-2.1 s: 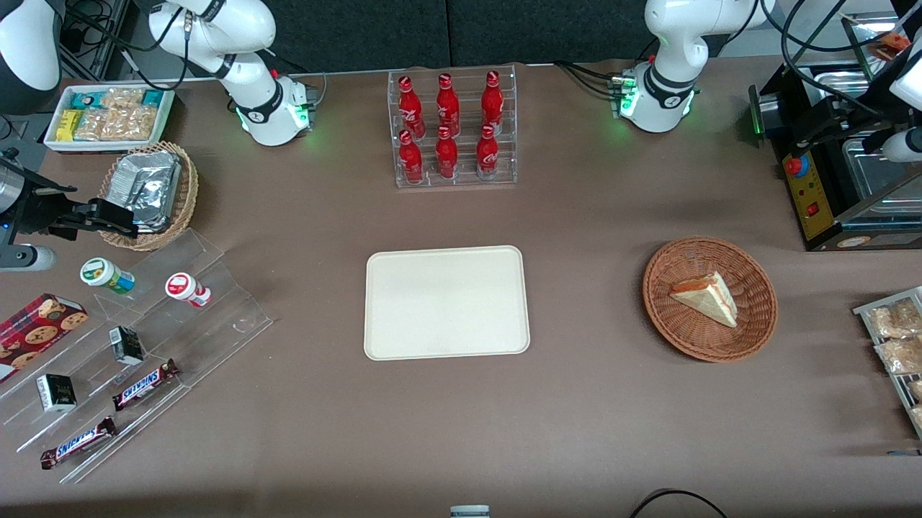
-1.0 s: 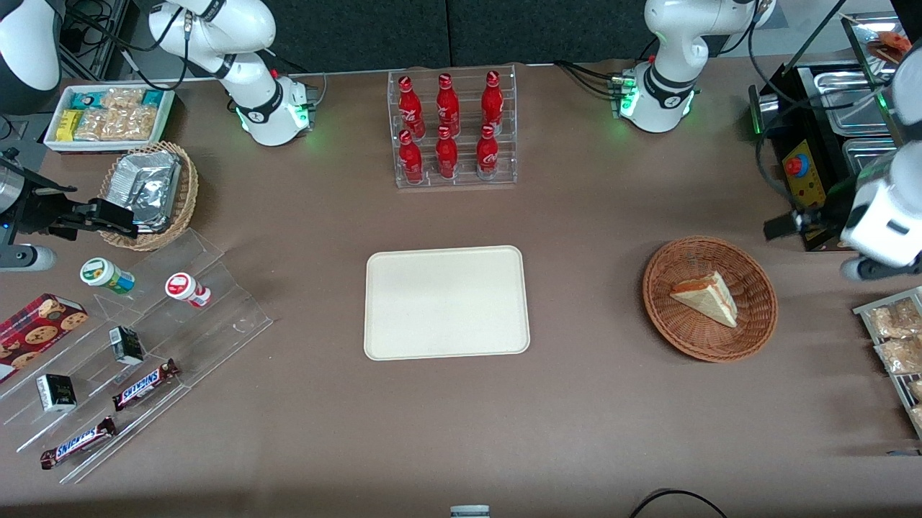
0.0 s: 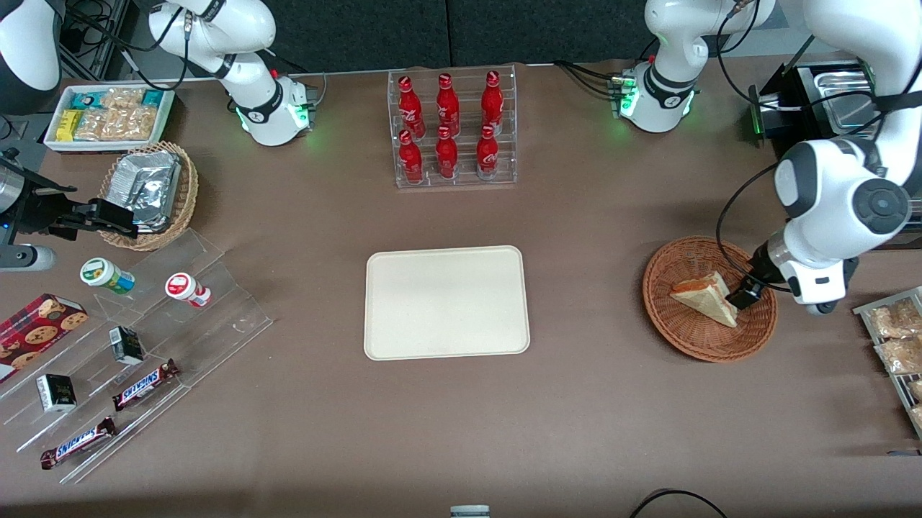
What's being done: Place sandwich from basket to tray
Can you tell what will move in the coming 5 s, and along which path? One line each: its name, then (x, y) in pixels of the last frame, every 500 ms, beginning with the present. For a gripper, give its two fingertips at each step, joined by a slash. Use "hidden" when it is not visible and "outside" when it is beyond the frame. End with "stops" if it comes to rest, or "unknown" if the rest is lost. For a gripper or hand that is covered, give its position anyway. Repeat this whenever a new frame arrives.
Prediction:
triangular sandwich: (707, 298) (707, 298) (707, 298) (707, 298) (707, 300) (699, 299) (683, 293) (666, 286) (620, 289) (527, 308) (488, 306)
gripper: (731, 299)/(751, 266) (732, 303)/(743, 269) (721, 303)/(732, 269) (711, 309)/(721, 276) (698, 311)/(710, 279) (700, 303)/(704, 291) (708, 281)/(711, 276) (701, 265)/(707, 259) (597, 266)/(605, 263) (503, 283)/(511, 281) (484, 282)/(490, 281)

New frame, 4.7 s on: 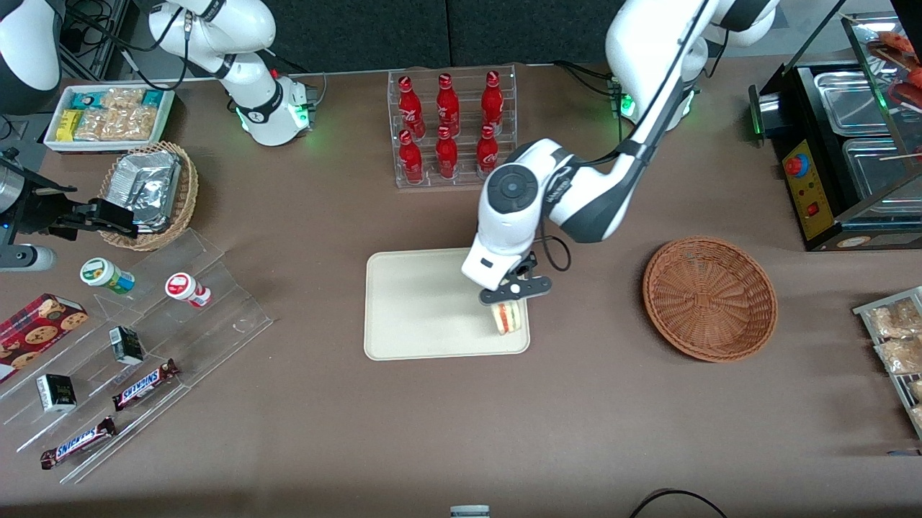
triangular sandwich: (506, 311) (479, 303) (474, 306) stops
gripper: (496, 282)/(503, 281) (473, 280)/(480, 279) (471, 286)/(477, 286) (469, 288)/(478, 288) (455, 288)/(490, 286) (468, 282)/(510, 276) (535, 279)/(582, 262) (619, 266)/(669, 243) (717, 215)/(773, 198) (755, 178)/(815, 167) (767, 170)/(826, 163)

